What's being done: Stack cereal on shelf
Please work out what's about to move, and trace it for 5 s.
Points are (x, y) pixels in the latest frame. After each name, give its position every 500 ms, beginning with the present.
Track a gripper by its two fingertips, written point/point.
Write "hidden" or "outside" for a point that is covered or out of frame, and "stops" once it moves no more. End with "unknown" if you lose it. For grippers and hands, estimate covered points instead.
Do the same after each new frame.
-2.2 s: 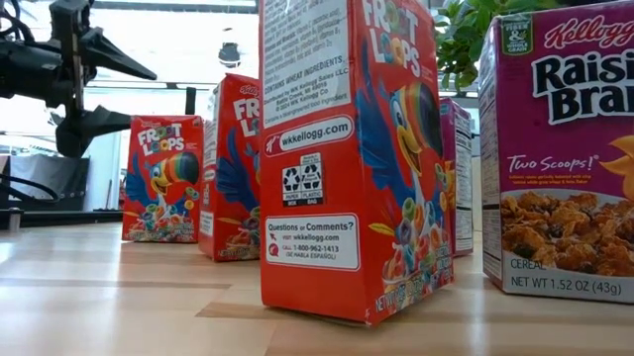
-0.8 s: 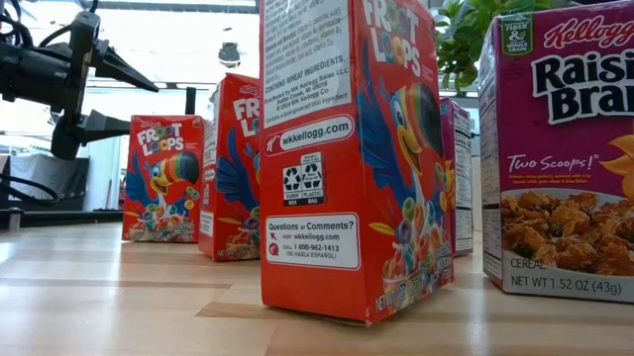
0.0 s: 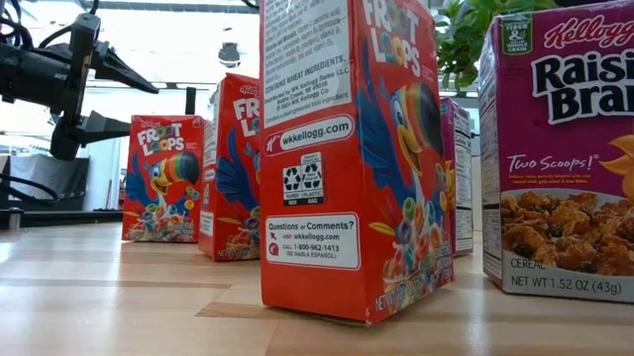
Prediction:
right gripper: outside outside outside (332, 67)/(362, 75) (332, 70)/(362, 78) (332, 73)/(362, 81) (332, 76)/(362, 84) (336, 80)/(366, 87) (342, 81)/(371, 89) (339, 83)/(369, 91) (336, 83)/(365, 91)

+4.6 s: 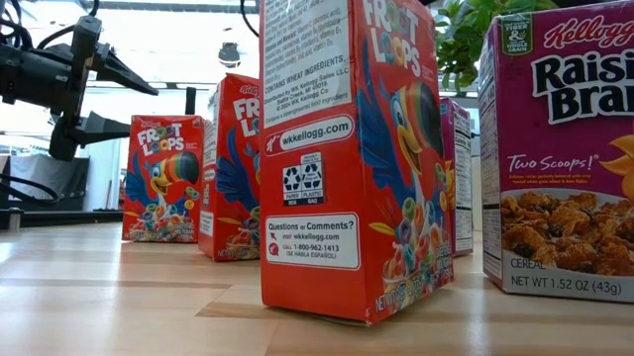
right gripper: (339, 83)/(369, 91) (335, 83)/(365, 91) (335, 83)/(365, 91) (332, 59)/(362, 67) (335, 56)/(365, 64) (337, 54)/(367, 62) (341, 57)/(371, 65) (342, 65)/(371, 73) (339, 72)/(369, 80) (339, 73)/(369, 81) (349, 74)/(383, 83)

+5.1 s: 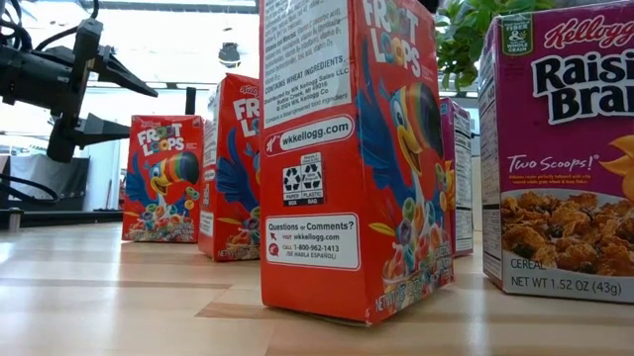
red Froot Loops box: (354, 148) (354, 148) (354, 148) (354, 148) (354, 148) (354, 148) (354, 148) (354, 148) (352, 149) (343, 153) (342, 154)
purple Raisin Bran box: (432, 178) (432, 178) (432, 178) (432, 178) (432, 178) (432, 178) (432, 178) (432, 178) (438, 185) (467, 220) (474, 226)
left gripper: (157, 95)/(140, 133) (157, 86)/(141, 126) (157, 82)/(142, 124) stops
right gripper: (352, 74)/(386, 84) (386, 95)/(439, 108) (386, 102)/(438, 113) (370, 95)/(417, 107) (366, 96)/(412, 110) (363, 102)/(404, 118) (362, 108)/(401, 125) (362, 112)/(401, 130) (364, 117)/(405, 135) (379, 127)/(422, 147) (431, 85)/(447, 107)

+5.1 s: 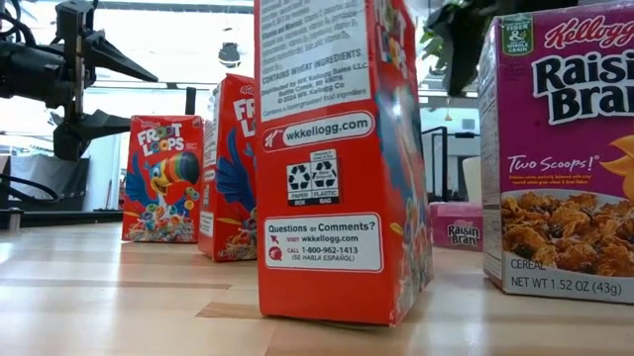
purple Raisin Bran box: (474, 226) (474, 226) (485, 226) (516, 226) (525, 226) (520, 226) hidden hidden hidden hidden hidden
left gripper: (157, 80)/(142, 123) (158, 83)/(142, 126) (159, 90)/(141, 132) (160, 92)/(141, 133) (160, 92)/(141, 133) (160, 92)/(141, 133) (160, 93)/(141, 134) stops

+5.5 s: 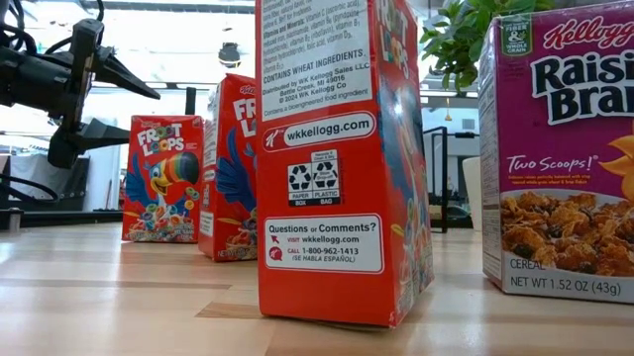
purple Raisin Bran box: hidden hidden hidden hidden hidden hidden hidden (604, 232) (599, 232) (603, 218) (610, 226)
purple Raisin Bran box: (569, 153) (569, 153) (569, 153) (569, 153) (569, 153) (569, 153) (569, 153) (521, 160) (514, 160) stops
right gripper: outside outside outside outside outside outside outside (505, 138)/(560, 148) (534, 161)/(580, 172) (561, 178)/(611, 178) outside

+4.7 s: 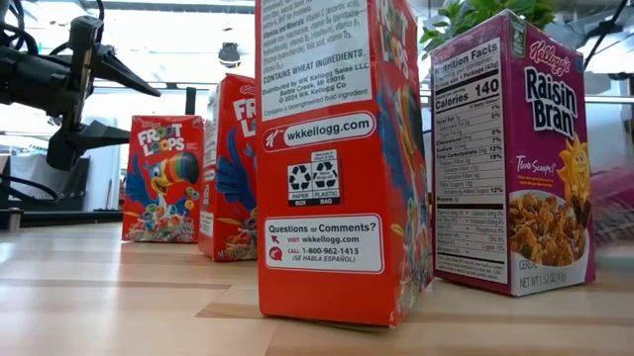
purple Raisin Bran box: (606, 210) (612, 235) (613, 236) (614, 235) (614, 236) (614, 236) (616, 237) (621, 221) (630, 217) (623, 206) (601, 206)

